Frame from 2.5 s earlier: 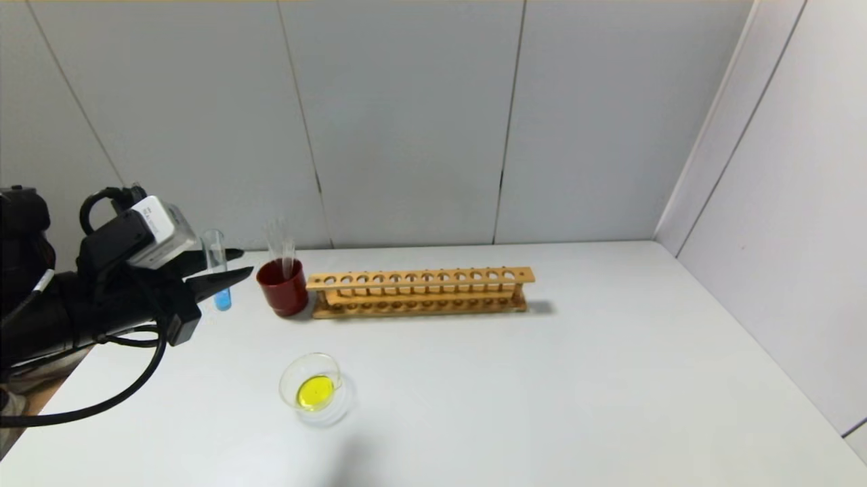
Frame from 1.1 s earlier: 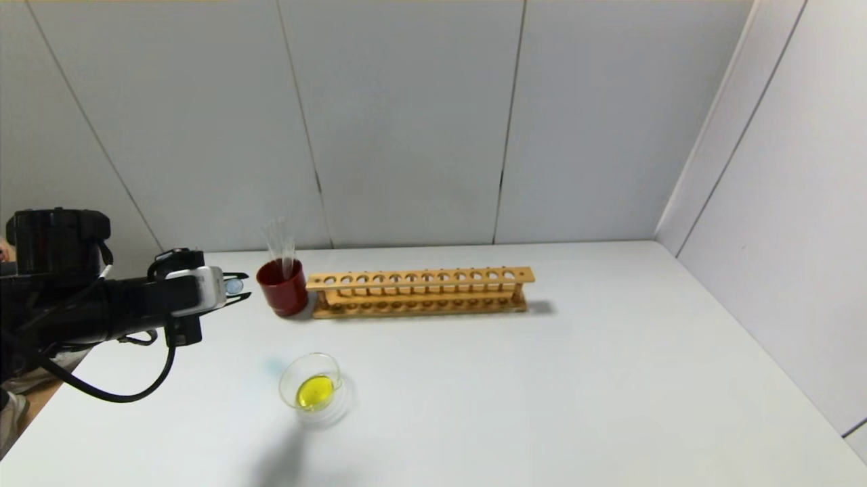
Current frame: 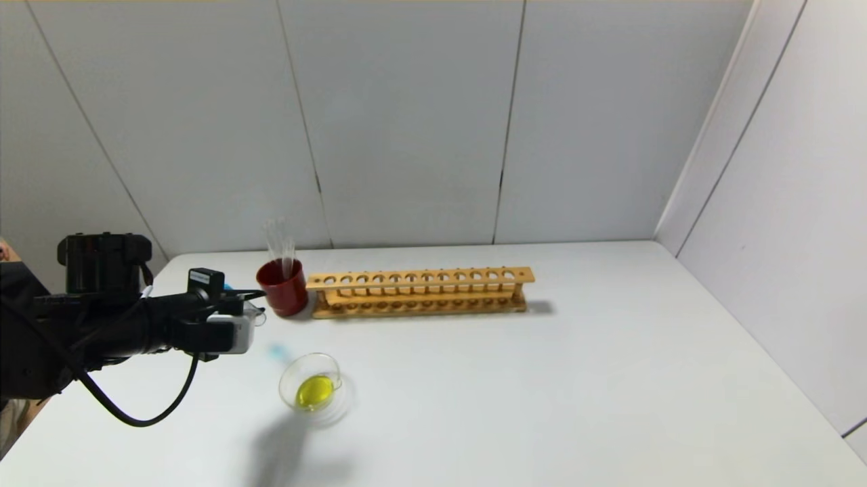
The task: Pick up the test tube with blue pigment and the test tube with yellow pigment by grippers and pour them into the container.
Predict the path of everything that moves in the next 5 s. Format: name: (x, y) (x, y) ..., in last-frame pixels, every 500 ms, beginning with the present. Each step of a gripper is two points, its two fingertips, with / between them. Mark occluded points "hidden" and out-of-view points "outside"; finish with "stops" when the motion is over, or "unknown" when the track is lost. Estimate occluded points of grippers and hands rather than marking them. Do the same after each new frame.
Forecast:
test tube with blue pigment: (244, 303) (250, 314) (255, 322) (259, 325) (263, 329) (267, 334) (268, 338) (271, 340) stops
robot's left gripper: (260, 294)/(259, 305) (266, 308)/(265, 319) (270, 315)/(268, 325) (276, 318)/(273, 328) (283, 316)/(280, 325) (281, 325)/(277, 335) (280, 324)/(276, 333) (288, 336)/(284, 346) stops

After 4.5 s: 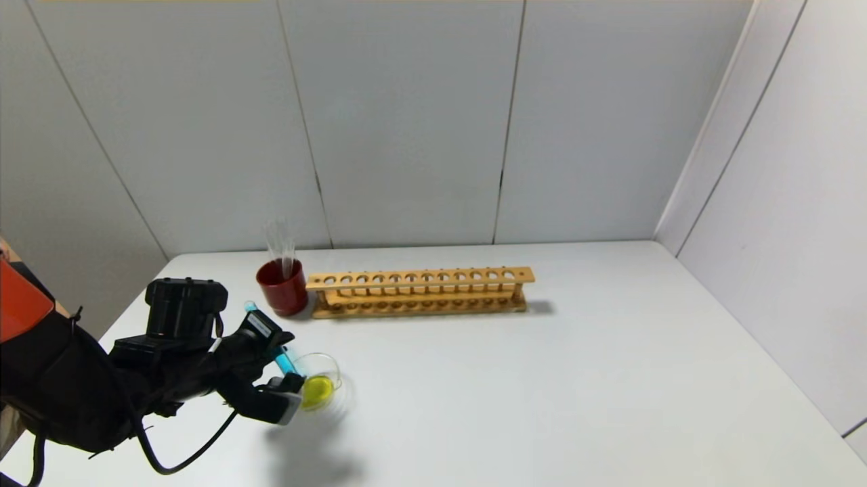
test tube with blue pigment: (274, 342) (275, 338) (276, 333) (279, 327) (280, 322) (278, 313) (278, 305) (279, 303) (285, 299) (285, 293) (275, 287)
robot's left gripper: (289, 336)/(284, 345) (290, 332)/(285, 340) (292, 325)/(287, 333) (294, 320)/(289, 328) (295, 316)/(290, 324) (294, 308)/(288, 315) (294, 300)/(288, 307) (296, 297)/(290, 304) (303, 292)/(297, 298) (303, 286)/(296, 291) (295, 283)/(289, 289)

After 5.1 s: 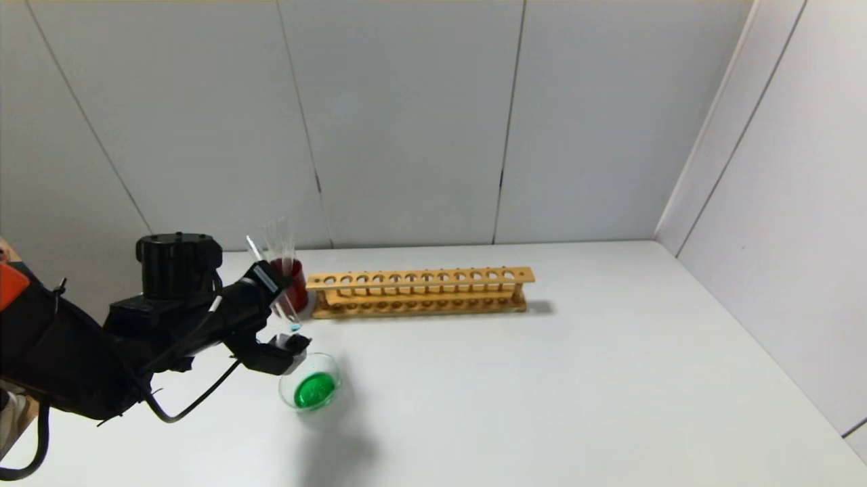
test tube with blue pigment: (272, 285) (257, 237) (251, 218) (250, 215) (249, 211) (253, 226) (256, 239) (261, 250) (264, 257) (266, 261) (268, 265)
robot's left gripper: (290, 278)/(284, 285) (256, 221)/(259, 232) (243, 217)/(252, 223) (240, 192)/(249, 195) (253, 194)/(261, 193) (253, 206)/(261, 206) (256, 219)/(264, 219) (259, 234)/(266, 233) (260, 242)/(268, 241) (250, 237)/(274, 236) (218, 201)/(267, 199)

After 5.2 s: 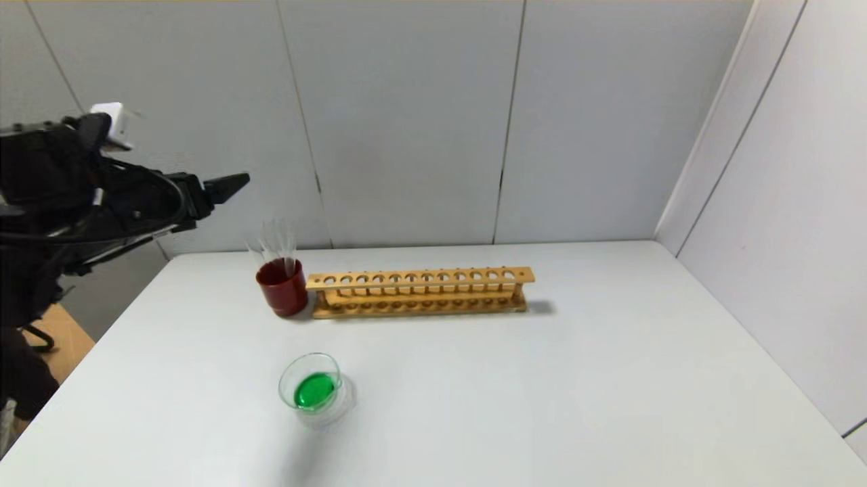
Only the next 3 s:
robot's left gripper: (184, 172)/(241, 170) (20, 207)/(118, 206) outside/(10, 382) outside outside outside outside

